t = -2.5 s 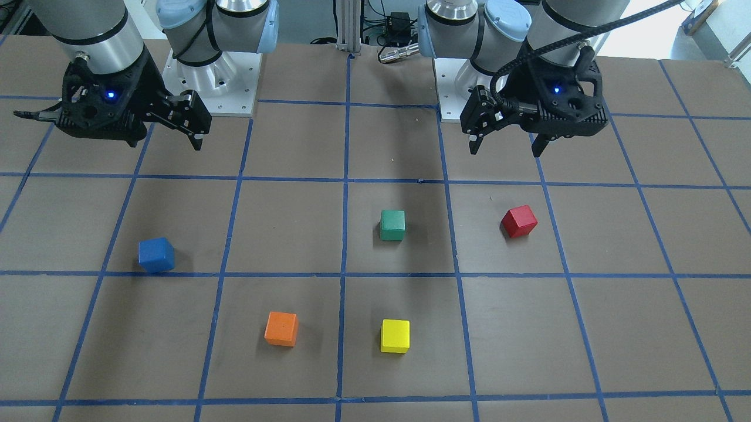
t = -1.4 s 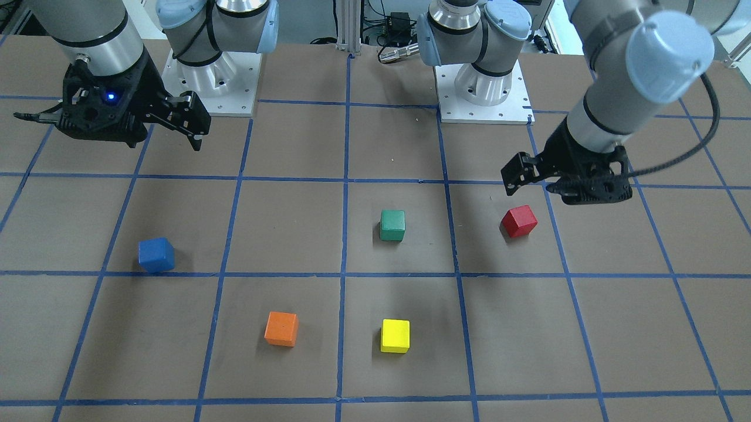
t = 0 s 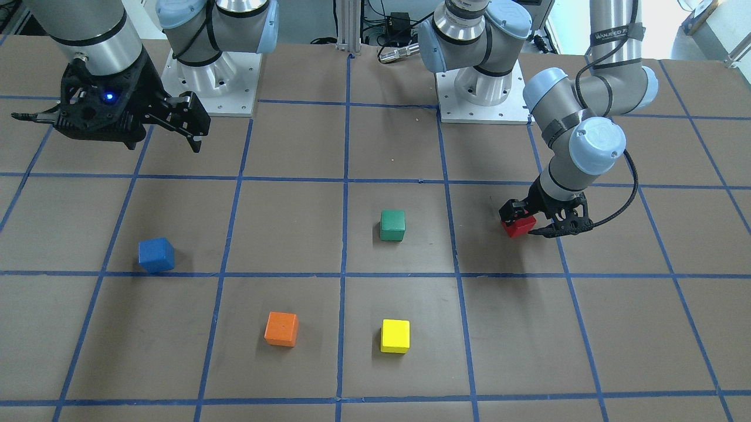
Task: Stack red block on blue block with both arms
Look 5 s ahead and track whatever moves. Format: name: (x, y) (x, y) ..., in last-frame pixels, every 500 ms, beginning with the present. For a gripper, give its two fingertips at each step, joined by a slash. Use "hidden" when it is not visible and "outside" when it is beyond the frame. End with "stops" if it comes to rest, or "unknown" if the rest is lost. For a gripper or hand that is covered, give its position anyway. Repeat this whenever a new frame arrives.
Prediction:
red block: (519, 222) (519, 222) (520, 222) (521, 222) hidden hidden hidden (347, 256) stops
robot's left gripper: (545, 215)/(509, 223) (543, 215)/(508, 222) (536, 218)/(513, 222) (524, 221)/(501, 222) (439, 235)/(412, 233) (372, 241)/(347, 238) (363, 251)/(338, 248) (366, 254)/(331, 249) (441, 247)/(393, 237) (538, 183)/(483, 177) (560, 150)/(502, 150)
robot's right gripper: (197, 149)/(138, 146) (196, 149)/(137, 147) (197, 150)/(137, 147) (196, 150)/(136, 147) (194, 151)/(135, 148) (193, 151)/(133, 148) (192, 152)/(133, 149) (193, 152)/(134, 149) (192, 155)/(132, 152) (190, 170)/(129, 166) (195, 189)/(139, 180)

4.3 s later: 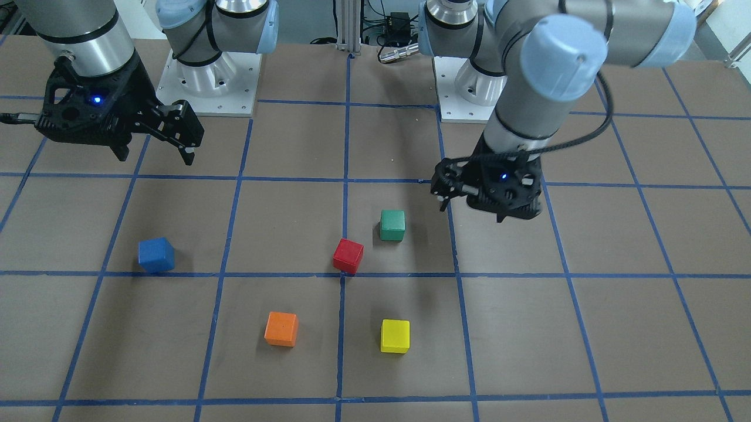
red block: (347, 256) (347, 256) (347, 256) (347, 256) (347, 256) (347, 256) (347, 256) (347, 256) (338, 256) (321, 256) (274, 250)
robot's left gripper: (498, 217)/(446, 208) (557, 159)/(499, 155) (546, 152)/(489, 152) stops
robot's right gripper: (190, 162)/(130, 158) (192, 179)/(132, 174) (216, 208)/(163, 197) (275, 232)/(228, 218) (321, 246)/(276, 231) (350, 259)/(308, 245) (360, 260)/(320, 246) (361, 260)/(325, 247) (355, 259)/(333, 251) (343, 256)/(318, 247) (285, 248)/(258, 240)

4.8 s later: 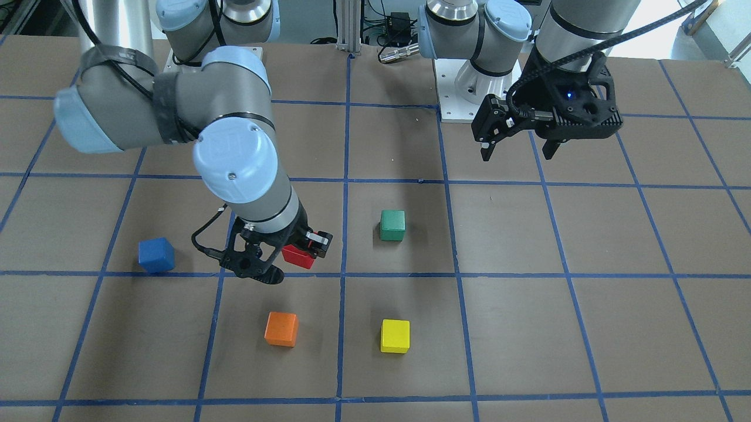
red block: (300, 252) (231, 248) (162, 243) (132, 242) (136, 244) (141, 246) stops
robot's right gripper: (314, 252)/(288, 243) (228, 242)/(199, 237) (162, 235)/(131, 237) (146, 247)/(115, 252) (155, 247)/(126, 252) (158, 244)/(130, 249) (158, 243)/(130, 248) (158, 244)/(130, 248) (160, 241)/(128, 246) (160, 237)/(113, 243) (143, 205)/(87, 206)

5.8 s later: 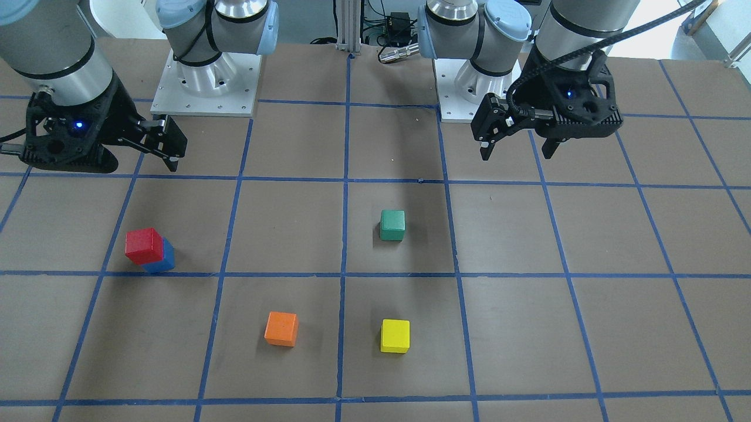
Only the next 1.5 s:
robot's right gripper: (173, 168)/(112, 164) (185, 159)/(124, 154) (199, 157)/(140, 151) (205, 155)/(147, 150)

